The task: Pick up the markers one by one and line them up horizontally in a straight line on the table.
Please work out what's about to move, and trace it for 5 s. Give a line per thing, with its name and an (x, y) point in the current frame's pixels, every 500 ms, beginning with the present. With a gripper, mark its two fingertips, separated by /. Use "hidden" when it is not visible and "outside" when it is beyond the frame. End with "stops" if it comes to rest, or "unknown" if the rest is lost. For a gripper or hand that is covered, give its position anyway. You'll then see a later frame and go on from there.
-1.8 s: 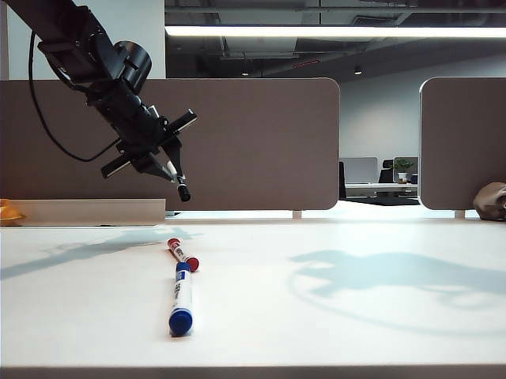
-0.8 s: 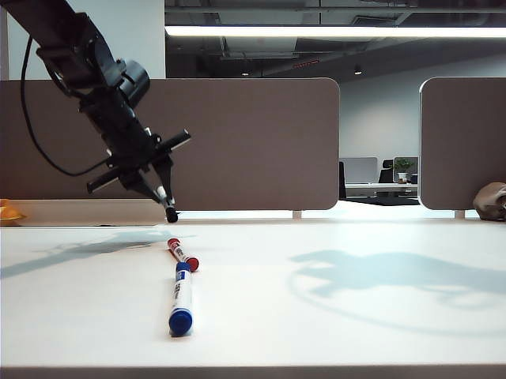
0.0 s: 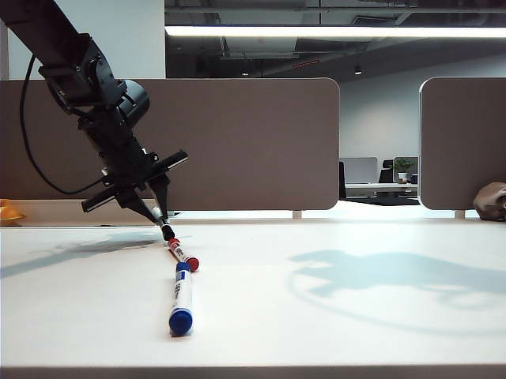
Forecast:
black-capped marker: (162, 223) (163, 223) (164, 222) (164, 222) (162, 224) (162, 228) (165, 235) (167, 234) stops
robot's left gripper: (161, 224)/(166, 222) (162, 223)/(167, 220) (162, 222)/(167, 220) (162, 222)/(167, 220) (161, 224)/(166, 222) (160, 230)/(165, 227) (165, 237)/(170, 234) (164, 238)/(173, 233) (164, 239)/(174, 232) stops

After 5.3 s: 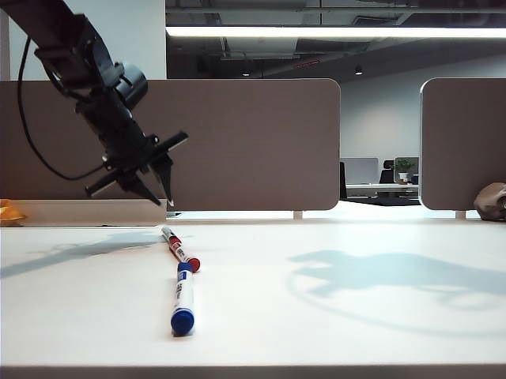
robot's left gripper: (164, 207)/(171, 203) (141, 179)/(142, 178) (142, 172)/(142, 172) (142, 172)/(142, 172) (152, 169)/(153, 169) outside outside outside outside stops
robot's right gripper: outside outside outside outside outside outside outside (290, 59)/(298, 66) (181, 170)/(235, 197) (185, 216)/(241, 228) (144, 258)/(208, 265)

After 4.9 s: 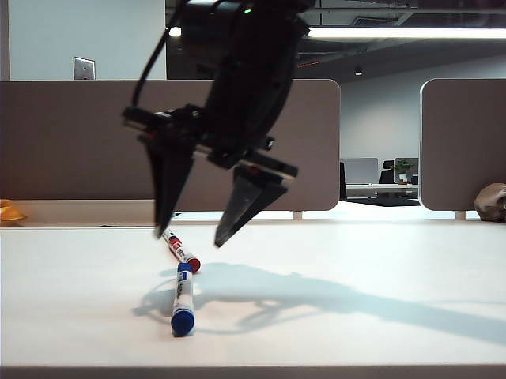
blue-capped marker: (183, 298) (183, 298) (190, 298) (211, 297) (223, 296) (216, 297) (211, 297) (219, 294) (221, 294) (213, 296) (212, 296)
robot's right gripper: (152, 238)/(213, 249) (141, 290)/(207, 293) (173, 299)/(213, 298) (195, 303)/(227, 298) (209, 303)/(236, 299) (201, 304)/(228, 301) (194, 305)/(218, 303) (210, 306)/(234, 302) (211, 305)/(236, 302) (198, 302)/(241, 297) (185, 272)/(228, 269)

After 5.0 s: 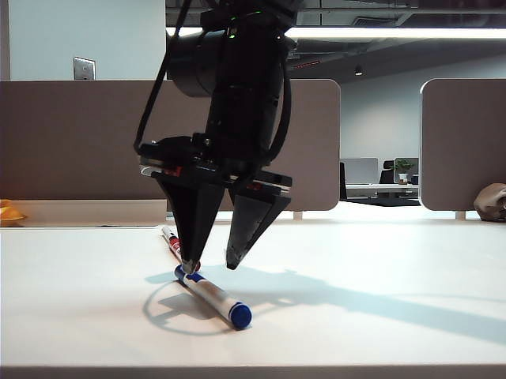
blue-capped marker: (212, 296) (201, 298) (193, 299) (214, 293) (220, 291) (214, 293) (215, 294) (224, 293) (221, 294) (209, 295) (208, 295)
robot's right gripper: (185, 272)/(228, 269) (174, 265)/(218, 264) (147, 293)/(194, 290) (187, 292)/(205, 291) (185, 290)/(205, 291) (183, 287)/(205, 290) (186, 287)/(207, 291) (205, 286)/(226, 290) (195, 287)/(217, 291) (185, 290)/(207, 294) (164, 282)/(215, 294)

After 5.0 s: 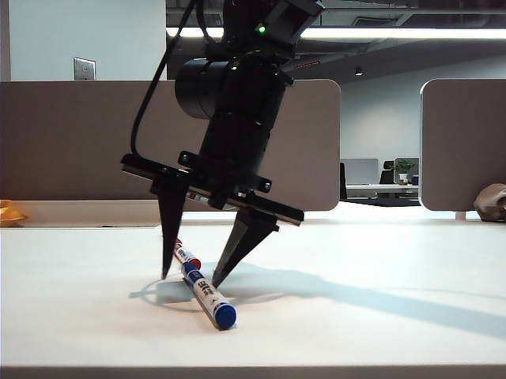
robot's right gripper: (168, 282)/(218, 293) (171, 261)/(243, 278) (211, 33)/(213, 35) outside outside outside outside outside outside outside (419, 19)/(421, 20)

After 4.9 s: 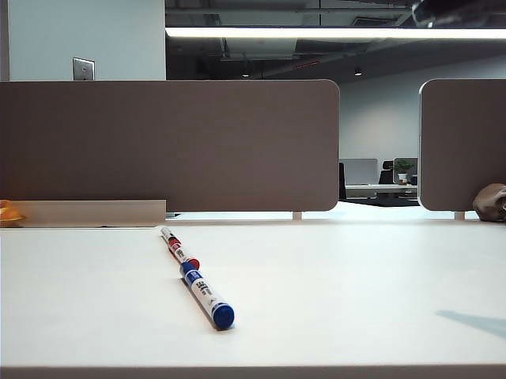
robot's right gripper: (421, 12)/(423, 13) (414, 68)/(416, 69) (412, 85)/(414, 86) (424, 160)/(426, 161) (439, 214)/(441, 215) (465, 279)/(467, 279) (464, 271)/(466, 271) (467, 231)/(470, 231) (480, 221)/(482, 221) (480, 220)/(483, 220) outside

